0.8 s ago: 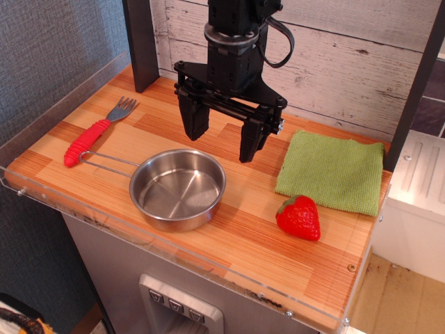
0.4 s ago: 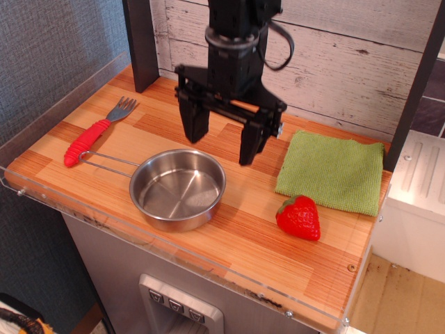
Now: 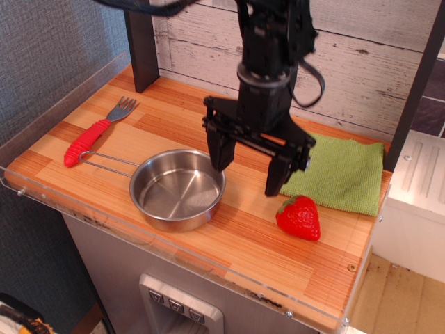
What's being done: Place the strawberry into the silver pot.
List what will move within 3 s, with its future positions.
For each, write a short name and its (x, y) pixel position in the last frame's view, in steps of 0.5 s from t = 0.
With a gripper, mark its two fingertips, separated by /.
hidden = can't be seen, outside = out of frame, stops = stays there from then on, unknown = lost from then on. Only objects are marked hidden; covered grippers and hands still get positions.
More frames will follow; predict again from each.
red strawberry: (298, 219) (298, 219) (295, 216) (288, 186) (208, 141) (189, 162) (170, 183)
black gripper: (219, 169)/(271, 194) (251, 191)/(304, 216) (274, 207)/(317, 226) (268, 175)/(310, 190) (186, 131)/(227, 144) (171, 141)/(218, 157) (156, 152)/(208, 170)

